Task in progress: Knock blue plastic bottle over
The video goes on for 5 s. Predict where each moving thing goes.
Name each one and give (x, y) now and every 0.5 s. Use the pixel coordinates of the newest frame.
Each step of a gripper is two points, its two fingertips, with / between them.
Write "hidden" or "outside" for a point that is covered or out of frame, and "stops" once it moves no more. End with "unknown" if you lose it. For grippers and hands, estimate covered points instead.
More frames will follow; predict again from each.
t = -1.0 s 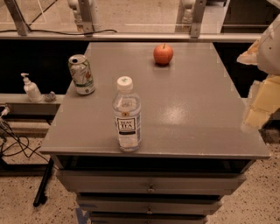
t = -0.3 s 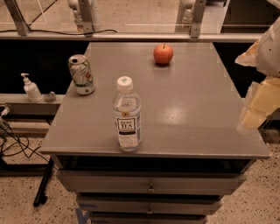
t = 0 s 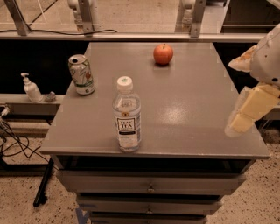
clear plastic tea bottle: (127, 116) (127, 116) (127, 116) (127, 116) (127, 116) (127, 116) (127, 113) (128, 103) (132, 85) (152, 85) (171, 82)
robot gripper: (230, 133)/(229, 65) (200, 139)/(209, 74) (171, 140)/(189, 79) (158, 141)/(178, 80) (145, 142)/(167, 81) (129, 142)/(154, 82) (123, 131)/(151, 78) (125, 115)/(155, 70) (131, 98)/(161, 59) (139, 96)/(168, 59) (147, 97)/(174, 59)

